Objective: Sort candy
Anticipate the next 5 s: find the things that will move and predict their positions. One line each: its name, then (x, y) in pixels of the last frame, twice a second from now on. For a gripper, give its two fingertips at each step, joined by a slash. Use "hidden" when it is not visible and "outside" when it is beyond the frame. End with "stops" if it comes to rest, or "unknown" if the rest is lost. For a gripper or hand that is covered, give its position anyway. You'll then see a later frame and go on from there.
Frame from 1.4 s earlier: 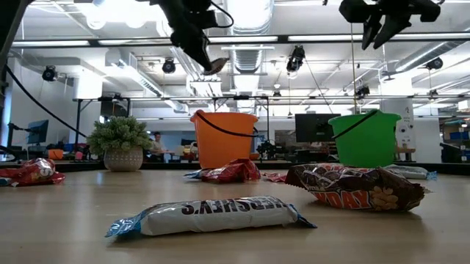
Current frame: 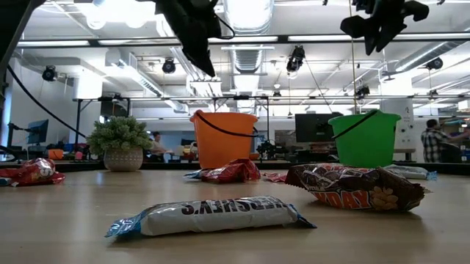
flat red wrapped candy: (288, 177) (288, 177) (288, 177) (288, 177) (288, 177) (288, 177) (288, 177) (288, 177) (289, 176) (291, 174) (305, 144)
robot's left gripper: (214, 75)/(214, 73) (207, 72)/(206, 68) (200, 39)/(199, 34) (194, 42)/(193, 37) (190, 33)/(188, 28) (187, 31)/(186, 26) (185, 26)/(183, 21) stops
robot's right gripper: (368, 57)/(375, 55) (360, 67)/(367, 66) (334, 86)/(346, 87) (308, 101)/(321, 106) (302, 123)/(316, 127) (273, 125)/(289, 131) (277, 149)/(294, 153) (281, 168)/(299, 169) (284, 177)/(299, 178) (298, 180)/(299, 180) (305, 134)/(305, 134)

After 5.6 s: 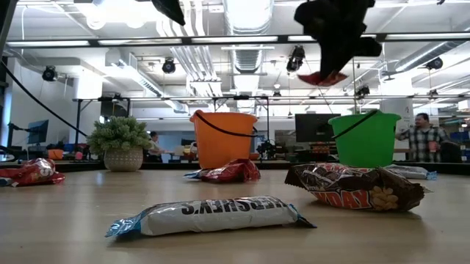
flat red wrapped candy: (322, 78) (342, 67) (350, 74) (358, 80) (365, 86) hidden hidden hidden hidden hidden hidden
robot's left gripper: (184, 24)/(182, 18) (184, 24)/(182, 18) (183, 24)/(182, 19) (183, 24)/(182, 19) (183, 24)/(182, 19) (181, 28)/(180, 24) (180, 36)/(181, 30) (190, 43)/(187, 34) (182, 53)/(175, 41) (198, 79)/(188, 70) (217, 107)/(208, 100)
robot's right gripper: (325, 76)/(326, 76) (344, 67)/(344, 68) (354, 80)/(354, 80) (366, 87)/(366, 87) (367, 88)/(368, 88) (363, 88)/(371, 88) (361, 88)/(370, 88) stops

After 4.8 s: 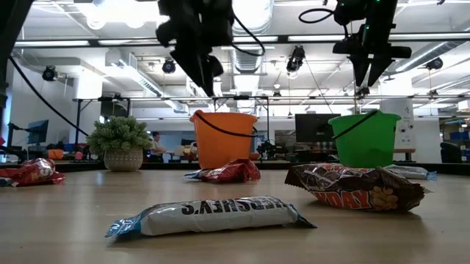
red candy packet: (242, 169) (242, 169) (242, 169) (242, 169) (242, 169) (242, 168) (242, 166) (236, 149) (263, 71) (264, 59) (275, 51)
robot's left gripper: (211, 95)/(202, 87) (225, 118)/(217, 112) (238, 135)/(230, 129) (243, 144)/(237, 139) (250, 143)/(244, 138) (247, 160)/(242, 156) (243, 168)/(240, 167) (239, 149)/(239, 149) (266, 67)/(266, 67) (262, 59)/(262, 59) (274, 51)/(274, 51)
robot's right gripper: (358, 87)/(368, 88) (358, 87)/(368, 88) (358, 87)/(367, 88) (358, 87)/(367, 88) (358, 87)/(367, 88) (358, 87)/(367, 88) (358, 87)/(367, 88) (360, 88)/(369, 88) (369, 80)/(379, 81) (364, 66)/(371, 69) (323, 34)/(327, 43)

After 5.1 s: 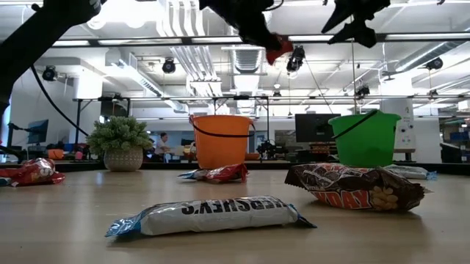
red candy packet: (278, 48) (291, 23) (290, 12) (291, 12) (290, 15) (289, 16) (288, 16) (288, 16) (288, 17) (289, 18) (314, 44)
robot's left gripper: (279, 46)/(279, 46) (291, 22)/(291, 22) (290, 4)/(290, 4) (290, 4)/(290, 4) (290, 11)/(290, 11) (290, 8)/(290, 8) (291, 8)/(291, 8) (291, 10)/(291, 10) (291, 11)/(291, 9) (291, 15)/(290, 4) (281, 22)/(279, 8)
robot's right gripper: (322, 35)/(326, 45) (311, 34)/(313, 44) (299, 15)/(299, 26) (296, 7)/(296, 20) (296, 4)/(295, 17) (294, 9)/(295, 21) (289, 15)/(290, 24) (290, 20)/(290, 21) (290, 19)/(291, 19) (292, 22)/(292, 22) (318, 42)/(318, 42)

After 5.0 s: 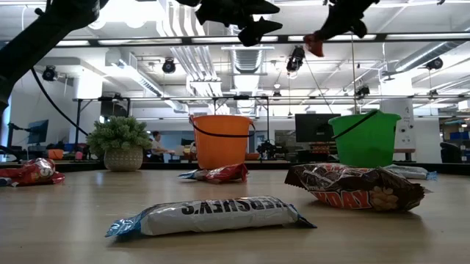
red candy packet: (314, 44) (345, 63) (363, 77) (362, 86) (362, 88) (362, 89) hidden hidden hidden hidden hidden
robot's left gripper: (281, 22)/(279, 8) (259, 39)/(255, 25) (235, 57)/(231, 44) (219, 66)/(217, 56) (217, 67)/(215, 57) (217, 67)/(215, 57) (217, 67)/(215, 57) (216, 66)/(215, 56) (207, 44)/(206, 31) (164, 38)/(164, 23) (127, 56)/(128, 42)
robot's right gripper: (318, 42)/(318, 42) (360, 65)/(361, 65) (362, 73)/(362, 73) (360, 83)/(361, 82) (358, 87)/(360, 86) (358, 86)/(360, 86) (359, 87)/(362, 86) (350, 85)/(354, 87) (342, 82)/(346, 85) (336, 81)/(340, 84) (335, 81)/(339, 84)

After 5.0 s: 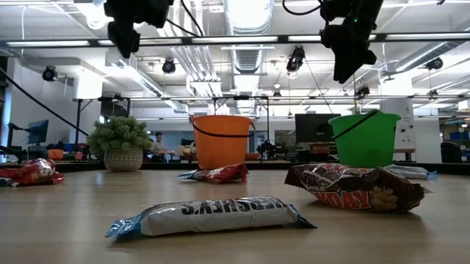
robot's left gripper: (127, 56)/(128, 42) (101, 61)/(98, 44) (72, 47)/(56, 26) (47, 49)/(17, 24) (24, 58)/outside (23, 95)/outside outside outside outside outside outside
robot's right gripper: (335, 81)/(339, 84) (335, 81)/(339, 84) (335, 72)/(340, 76) (334, 55)/(340, 61) (336, 44)/(341, 50) (336, 37)/(341, 44) (336, 35)/(340, 42) (335, 35)/(340, 42) (336, 36)/(340, 42) (336, 36)/(340, 42) (331, 24)/(335, 31)

